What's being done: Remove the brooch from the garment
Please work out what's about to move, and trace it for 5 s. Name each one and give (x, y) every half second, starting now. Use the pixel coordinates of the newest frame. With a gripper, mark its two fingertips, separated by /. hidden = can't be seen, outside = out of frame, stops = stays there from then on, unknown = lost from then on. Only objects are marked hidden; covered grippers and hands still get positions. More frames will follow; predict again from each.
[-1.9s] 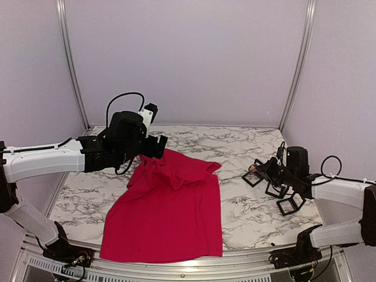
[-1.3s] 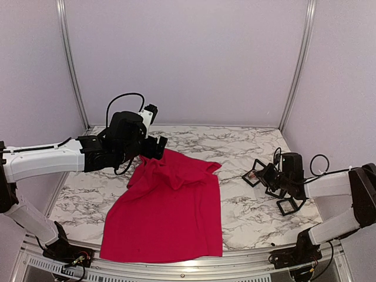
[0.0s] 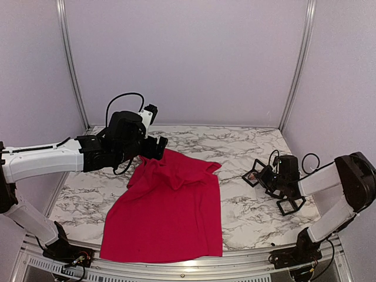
robot's left gripper: (143, 132)/(167, 141) (143, 132)/(167, 141) (143, 132)/(167, 141) (143, 133)/(167, 140) (137, 140)/(160, 143) (127, 153)/(147, 149) (121, 167)/(141, 162) (125, 170)/(144, 164) (130, 169)/(149, 163) (131, 166)/(149, 159) (129, 166)/(148, 159)
robot's right gripper: (256, 175)/(256, 175) (254, 173)/(257, 176) (255, 172)/(260, 178) (251, 169)/(263, 180) (232, 157)/(247, 166) (180, 143)/(199, 146) (149, 158)/(169, 154) (168, 185)/(186, 179) (163, 177)/(177, 173) (158, 170)/(169, 167) (160, 172)/(169, 169)

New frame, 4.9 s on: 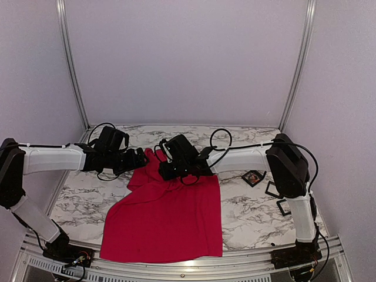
round white-backed brooch: hidden hidden hidden hidden hidden hidden hidden hidden (146, 174) (153, 165) (156, 162)
robot's left gripper: (130, 167)/(148, 160) (129, 166)/(147, 159) (128, 166)/(146, 159) (126, 168)/(143, 161) (132, 171)/(144, 165) (140, 172)/(154, 166) (143, 172)/(153, 171) (140, 181)/(140, 181) (141, 173)/(141, 173) (150, 163)/(150, 163) (153, 160)/(153, 160)
robot's right gripper: (160, 172)/(169, 169) (162, 171)/(170, 169) (161, 173)/(161, 173) (145, 185)/(148, 184) (142, 194)/(150, 187) (151, 181)/(162, 174) (159, 160)/(172, 158) (157, 174)/(170, 170) (159, 192)/(172, 187) (161, 170)/(175, 165) (159, 164)/(169, 161)

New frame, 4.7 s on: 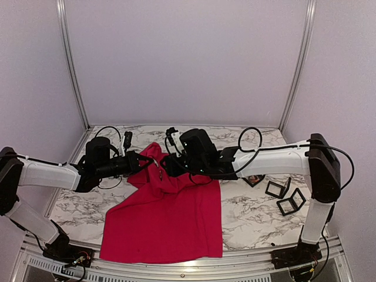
round white-backed brooch: (156, 163) (156, 161) (156, 161) (156, 160) (156, 160) (156, 159) (158, 158) (161, 160) (160, 158) (160, 154) (159, 151)
round dark blue brooch: (161, 175) (161, 175) (160, 175) (160, 174) (160, 174) (160, 174) (162, 173) hidden hidden hidden (164, 165)
robot's left gripper: (152, 160)/(152, 160) (153, 160)/(153, 160) (153, 160)/(153, 160) (153, 159)/(153, 159) (153, 159)/(153, 159) (153, 159)/(153, 159) (153, 156)/(154, 156) (153, 163)/(158, 162) (152, 166)/(152, 166) (143, 155)/(146, 155) (145, 139)/(149, 142)
robot's right gripper: (161, 163)/(172, 159) (159, 164)/(168, 161) (157, 164)/(166, 161) (155, 167)/(163, 163) (158, 166)/(164, 164) (156, 163)/(161, 161) (158, 163)/(159, 163) (163, 167)/(163, 167) (165, 166)/(166, 165) (165, 165)/(165, 165) (161, 158)/(161, 158)

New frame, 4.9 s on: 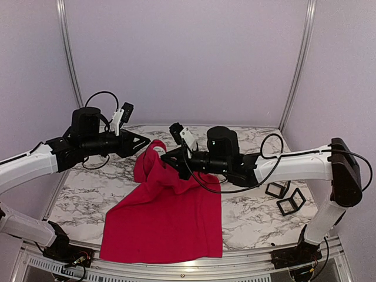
robot's left gripper: (145, 139)/(149, 142) (141, 136)/(145, 145) (146, 141)/(147, 149) (150, 147)/(150, 153) (151, 149)/(151, 153) (151, 154)/(151, 155) (152, 154)/(152, 154) (153, 148)/(153, 149) (152, 146)/(153, 146) (148, 152)/(148, 153) (144, 152)/(144, 152)
robot's right gripper: (161, 158)/(161, 158) (159, 158)/(159, 158) (159, 158)/(159, 158) (159, 158)/(159, 158) (158, 159)/(158, 158) (158, 160)/(158, 160) (153, 162)/(160, 150) (155, 159)/(168, 148) (155, 163)/(161, 160) (167, 158)/(167, 158) (163, 155)/(166, 152)

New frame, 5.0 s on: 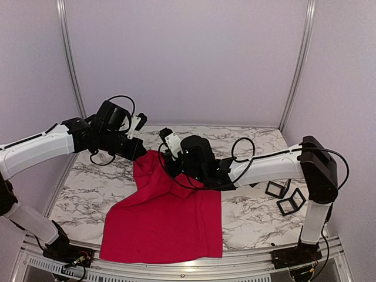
robot's left gripper: (144, 152)/(144, 152) (148, 147)/(148, 147) (149, 144)/(150, 144) (149, 143)/(149, 143) (143, 143)/(144, 143) (138, 149)/(138, 149) (137, 158)/(137, 158) (140, 164)/(140, 164) (144, 163)/(144, 163) stops
robot's right gripper: (163, 155)/(166, 152) (148, 167)/(160, 157) (140, 173)/(158, 160) (143, 166)/(152, 161) (153, 166)/(153, 165) (156, 163)/(156, 163) (157, 161)/(157, 161) (153, 167)/(156, 163) (150, 171)/(160, 163) (138, 169)/(157, 161) (157, 174)/(170, 168)

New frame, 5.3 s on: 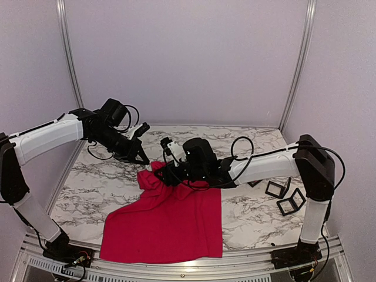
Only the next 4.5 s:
round white-backed brooch: (149, 167) (155, 169) (160, 171) stops
robot's left gripper: (148, 163)/(148, 163) (153, 171)/(154, 171) (158, 166)/(158, 165) stops
robot's right gripper: (155, 173)/(166, 167) (162, 170)/(171, 164) (161, 171)/(171, 167) (162, 169)/(171, 171) (163, 164)/(169, 168) stops

